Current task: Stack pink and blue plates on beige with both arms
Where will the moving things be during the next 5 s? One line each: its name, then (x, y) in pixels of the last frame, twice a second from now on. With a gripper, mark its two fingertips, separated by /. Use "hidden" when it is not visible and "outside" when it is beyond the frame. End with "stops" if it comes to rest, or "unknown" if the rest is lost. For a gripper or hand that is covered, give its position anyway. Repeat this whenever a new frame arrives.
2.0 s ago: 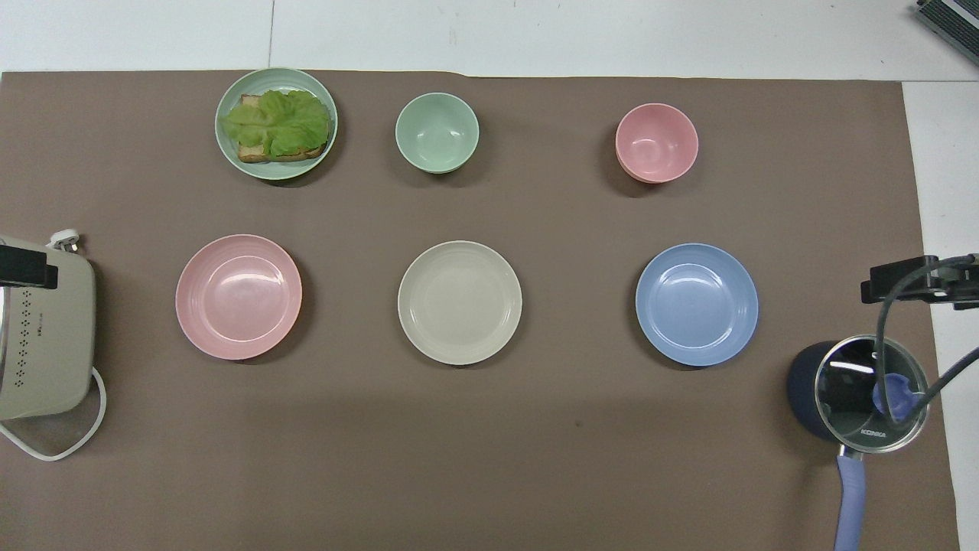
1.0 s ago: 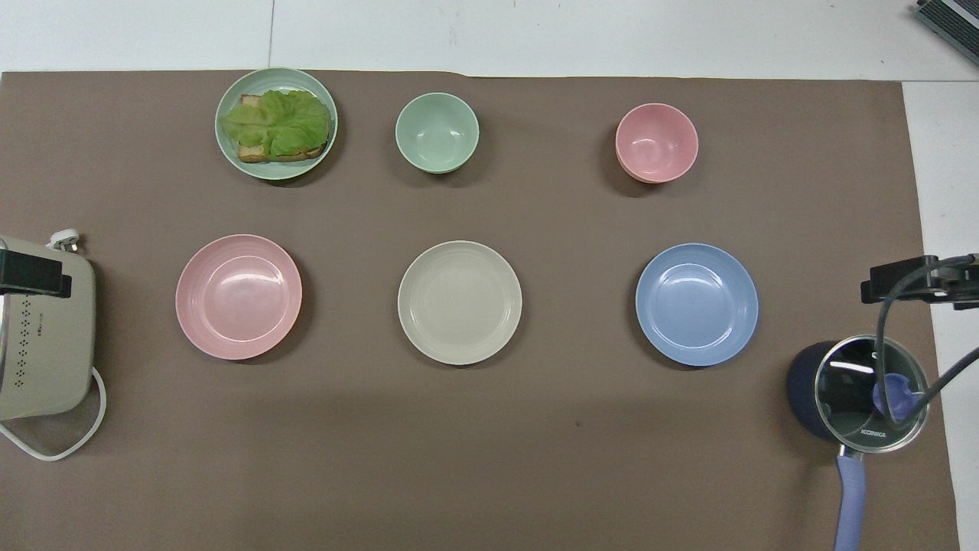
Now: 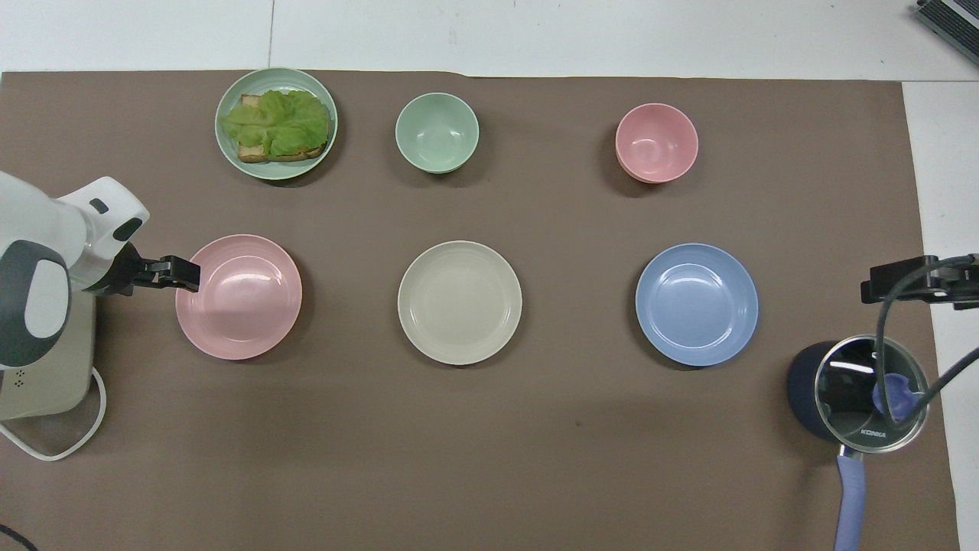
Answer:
pink plate: (239, 297) (239, 297) (239, 297) (240, 300) (239, 309) (251, 302) (324, 283) (425, 274) (445, 286) (454, 295) (458, 299)
robot's left gripper: (191, 283)/(129, 287) (199, 288)/(142, 294) (203, 299)/(149, 305) (196, 308)/(168, 311) (180, 316)/(176, 317) (171, 307)/(168, 308) (283, 286)/(280, 286) (359, 288)/(356, 289) (385, 299)/(382, 299) (399, 303)/(395, 304) (417, 294)/(372, 306)

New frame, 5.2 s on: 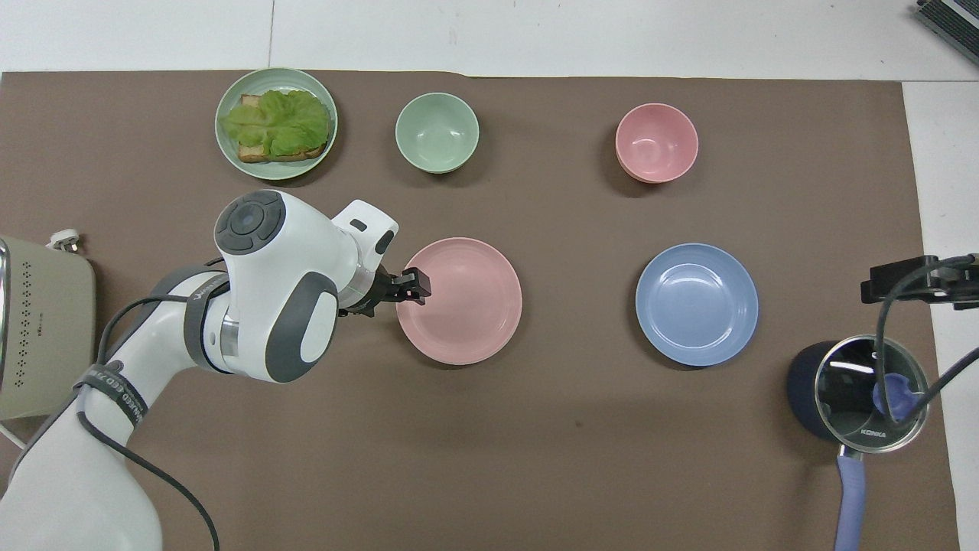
blue plate: (696, 305) (696, 305) (696, 305) (696, 305) (696, 305) (696, 305) (696, 298) (700, 284) (699, 278) (586, 276) (449, 274)
robot's left gripper: (409, 285)/(357, 299) (280, 241)/(221, 250) (187, 225)/(122, 232) (131, 224)/(52, 229) (104, 231)/(17, 237) (101, 231)/(14, 238) (101, 231)/(14, 238) (101, 231)/(14, 238) (101, 231)/(14, 238) (116, 232)/(29, 236) (112, 231)/(26, 236)
robot's right gripper: (956, 299)/(869, 292) (956, 299)/(869, 292) (956, 292)/(869, 285) (878, 275)/(805, 271) (802, 279)/(745, 279) (773, 293)/(726, 294) (755, 295)/(748, 295) (764, 279)/(761, 279) (728, 266)/(725, 266) (580, 277)/(577, 276) (513, 279)/(510, 279)

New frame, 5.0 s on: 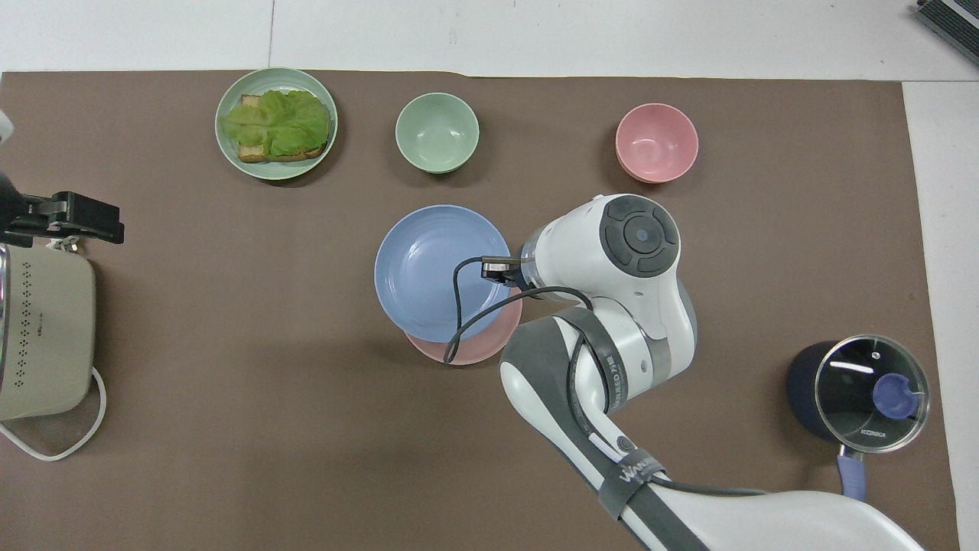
blue plate: (444, 274) (450, 295) (457, 301) stops
robot's right gripper: (512, 280)/(509, 279) (515, 296)/(512, 296) (521, 302)/(518, 302) (535, 299)/(517, 298) (598, 259)/(543, 252) (697, 241)/(633, 232) (804, 239)/(728, 222) (902, 250)/(816, 225) (966, 268)/(875, 253) (958, 281)/(869, 274) (977, 282)/(886, 277)

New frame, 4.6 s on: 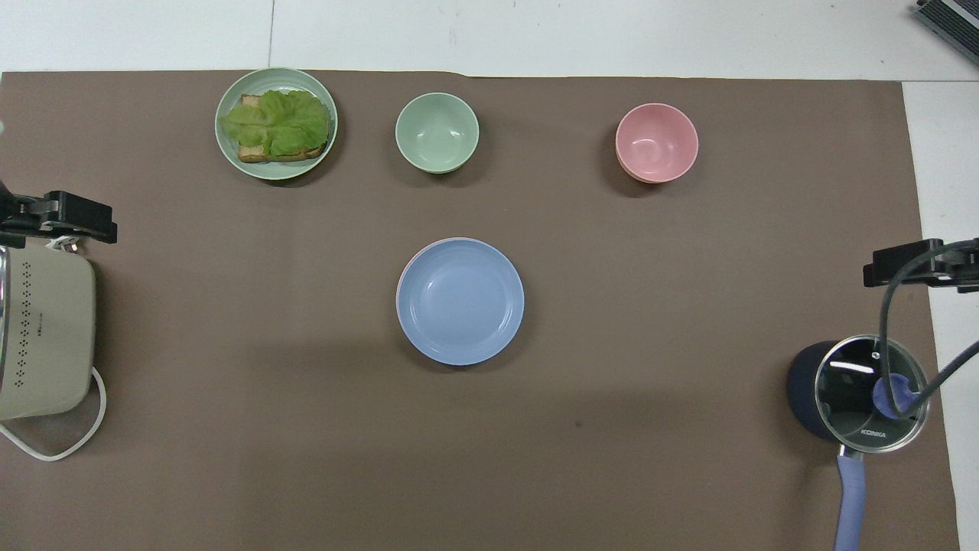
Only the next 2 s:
robot's right gripper: (961, 281)/(872, 276) outside/(887, 278) outside/(888, 288) stops

